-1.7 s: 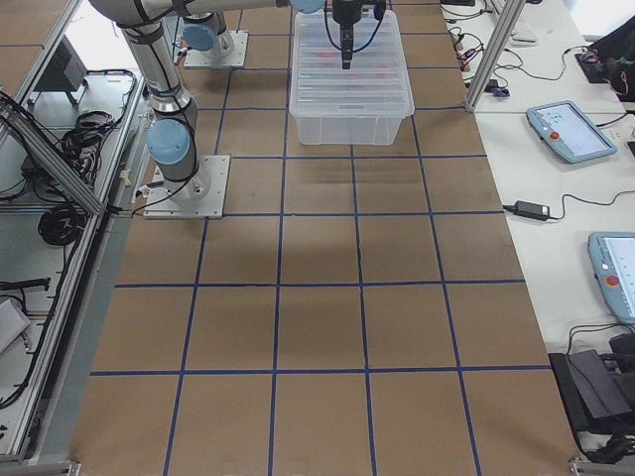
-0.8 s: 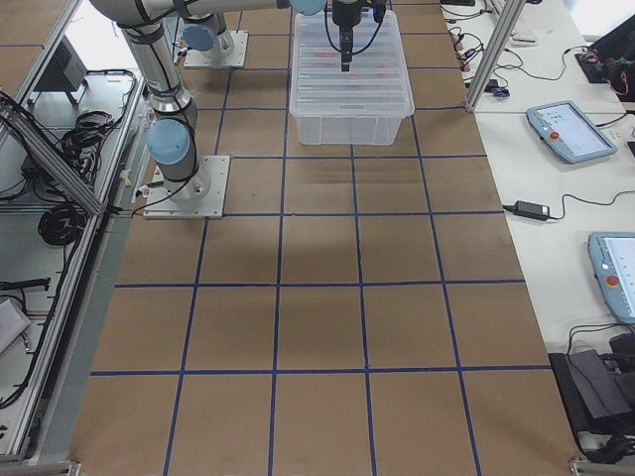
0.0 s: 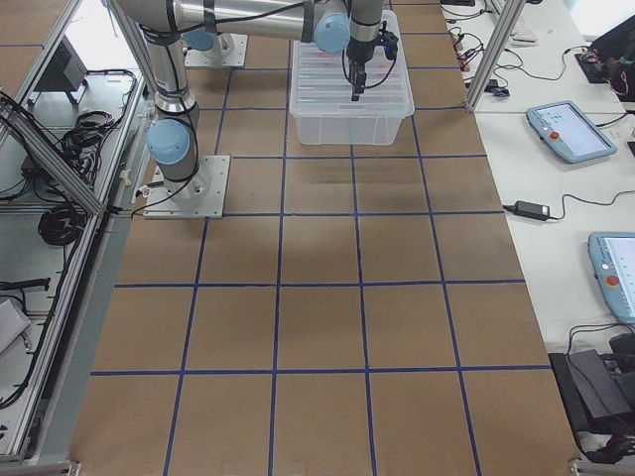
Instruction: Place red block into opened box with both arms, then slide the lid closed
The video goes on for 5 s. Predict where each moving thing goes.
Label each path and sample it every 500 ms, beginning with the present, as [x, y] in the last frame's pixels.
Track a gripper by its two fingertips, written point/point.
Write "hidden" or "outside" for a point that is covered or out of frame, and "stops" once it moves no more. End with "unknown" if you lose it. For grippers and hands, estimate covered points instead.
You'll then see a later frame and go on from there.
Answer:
translucent ribbed box lid: [349, 61] [349, 61] [349, 61] [349, 61] [350, 67] [350, 72] [351, 79] [352, 89] [352, 95] stops
robot's left gripper: outside outside outside outside outside outside outside outside [332, 4]/[341, 12] [339, 10]/[349, 18] [335, 20]/[344, 28]
robot's right gripper: [352, 81]/[355, 100] [352, 98]/[355, 116] [354, 108]/[358, 125] [356, 111]/[360, 128] [357, 115]/[361, 131] [359, 121]/[364, 137] [362, 133]/[367, 150] [365, 146]/[372, 164] [366, 154]/[374, 172] [366, 157]/[374, 176] [369, 151]/[377, 171]

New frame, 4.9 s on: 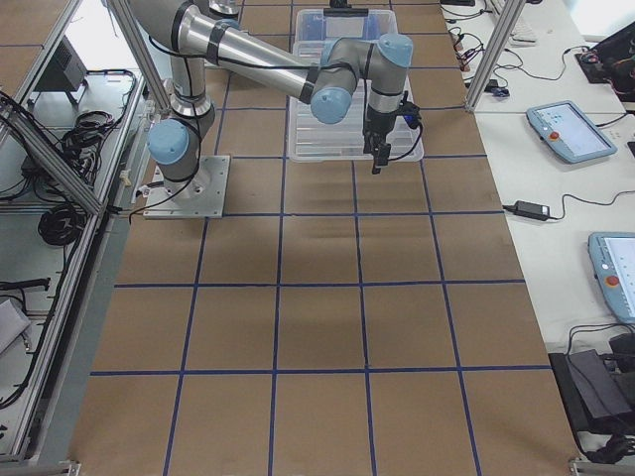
robot's left gripper: [336, 19]/[345, 27] [334, 19]/[343, 27] [333, 23]/[339, 28] [335, 22]/[338, 25] outside/[343, 2] outside outside/[353, 1] [347, 14]/[349, 18] [345, 27]/[346, 32] [347, 41]/[348, 45] [349, 51]/[350, 56]
robot's right gripper: [368, 154]/[375, 173] [374, 129]/[380, 150] [367, 81]/[368, 103] [361, 61]/[361, 82] [351, 58]/[348, 79] stops

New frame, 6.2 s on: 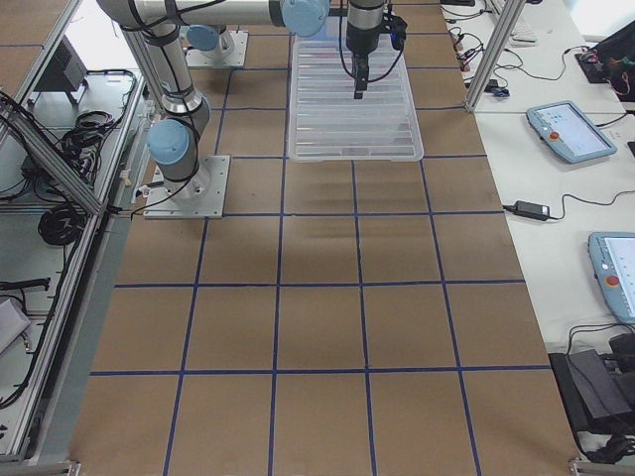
translucent ribbed box lid: [352, 98] [352, 98] [352, 97] [352, 95] [352, 89] [351, 81] [350, 73] [349, 66] stops
robot's left gripper: [351, 21]/[354, 33] outside/[347, 11] outside outside outside outside outside stops
robot's right gripper: [356, 77]/[358, 99] [353, 142]/[359, 168] [350, 172]/[354, 197] [351, 161]/[353, 185] [353, 149]/[354, 172] [353, 142]/[354, 164] [354, 131]/[355, 152] [356, 121]/[357, 141] [357, 117]/[358, 138] [367, 98]/[370, 119] [363, 62]/[364, 82]

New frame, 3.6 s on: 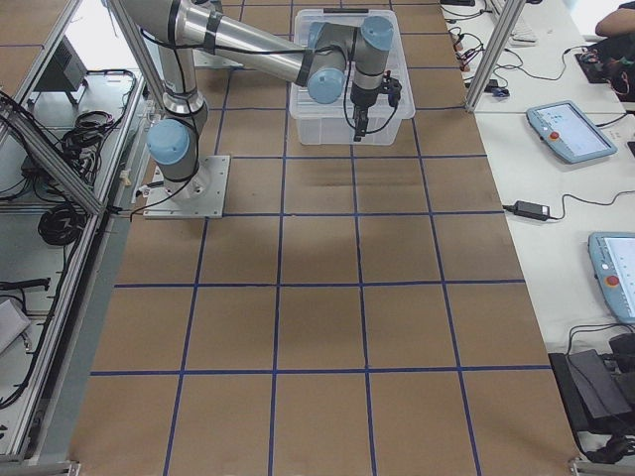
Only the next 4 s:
robot's right gripper: [356, 119]/[357, 140] [359, 116]/[360, 137] [367, 86]/[370, 107] [361, 57]/[362, 77] [357, 48]/[358, 68] [357, 48]/[358, 68] [357, 47]/[358, 67] stops

